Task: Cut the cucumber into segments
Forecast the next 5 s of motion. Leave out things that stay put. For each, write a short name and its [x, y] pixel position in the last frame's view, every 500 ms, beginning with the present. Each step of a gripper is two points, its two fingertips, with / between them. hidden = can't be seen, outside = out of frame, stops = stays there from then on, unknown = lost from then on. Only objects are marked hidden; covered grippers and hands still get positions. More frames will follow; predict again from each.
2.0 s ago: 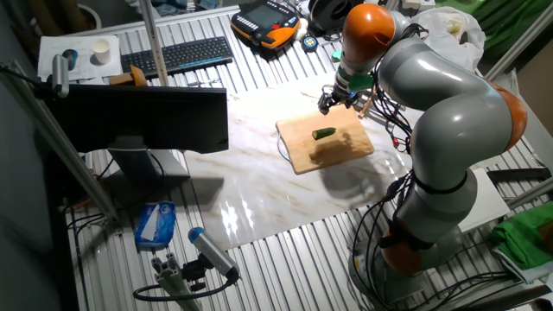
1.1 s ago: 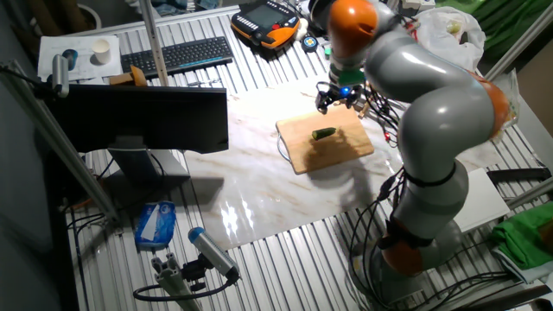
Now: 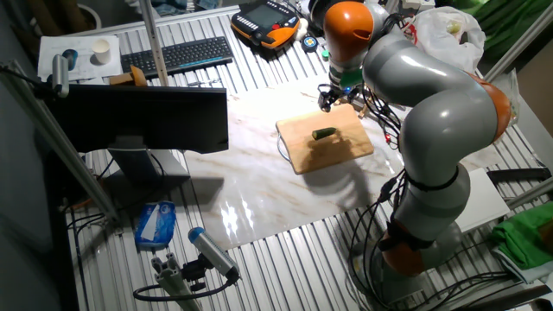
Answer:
robot gripper: [327, 111]/[351, 104] [331, 106]/[352, 98] [334, 103]/[353, 93] [334, 102]/[353, 92] [337, 100]/[354, 89] [340, 100]/[356, 88] [340, 101]/[356, 89] [344, 97]/[357, 86] [348, 97]/[360, 85] [353, 97]/[363, 85] [354, 97]/[364, 85]

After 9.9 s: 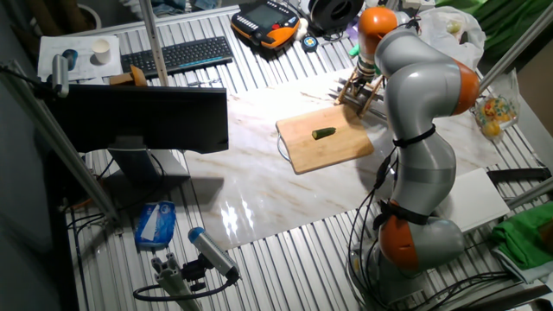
robot gripper: [353, 97]/[363, 86] [353, 97]/[363, 86] [355, 96]/[365, 85] [357, 95]/[366, 84] [356, 95]/[365, 84] [356, 94]/[364, 84] [357, 92]/[362, 86] [359, 90]/[361, 87] [359, 89]/[361, 86] stops

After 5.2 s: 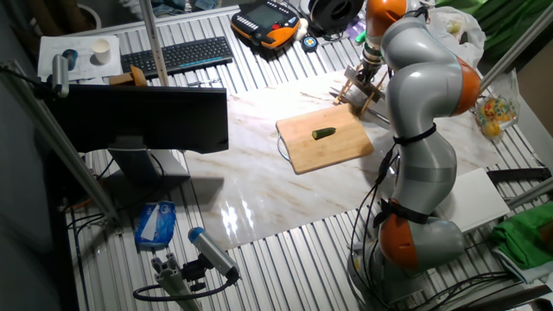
knife with metal handle: [368, 90] [370, 88] [372, 88] [372, 87] [375, 88] [376, 88] [378, 88] stops
robot gripper: [363, 85]/[365, 82] [366, 83]/[368, 81] [367, 83]/[370, 80] [368, 82]/[371, 79] [371, 82]/[374, 80] [372, 83]/[374, 80] [373, 83]/[376, 81] stops

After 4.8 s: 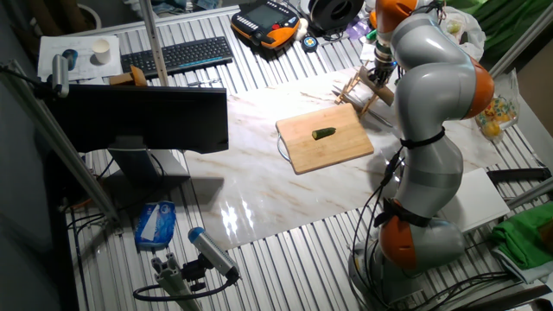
knife with metal handle: [381, 91] [382, 91] [382, 92] [385, 89] [384, 90] [381, 95] [377, 101] [373, 108] [369, 114] stops
robot gripper: [377, 86]/[379, 83] [378, 86]/[380, 83] [378, 86]/[380, 84] [380, 84]/[383, 81] [379, 84]/[382, 81] [376, 88]/[378, 86] [371, 93]/[374, 91] [366, 98]/[369, 96] [361, 103]/[365, 101] stops

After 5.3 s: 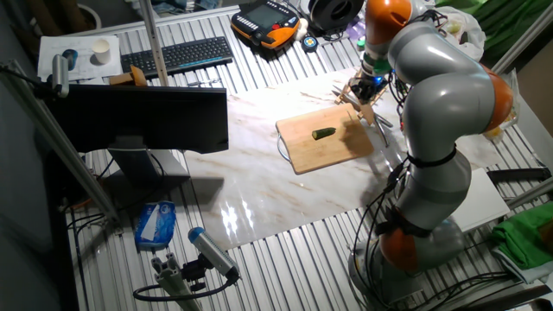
knife with metal handle: [368, 116] [361, 121] [353, 126] [346, 129] [337, 134] [332, 136] [330, 136] [328, 136] stops
robot gripper: [361, 104]/[365, 102] [354, 107]/[357, 106] [346, 111]/[350, 110] [340, 114]/[343, 113] [331, 119]/[335, 118] [326, 122]/[330, 121] [324, 122]/[328, 121] stops

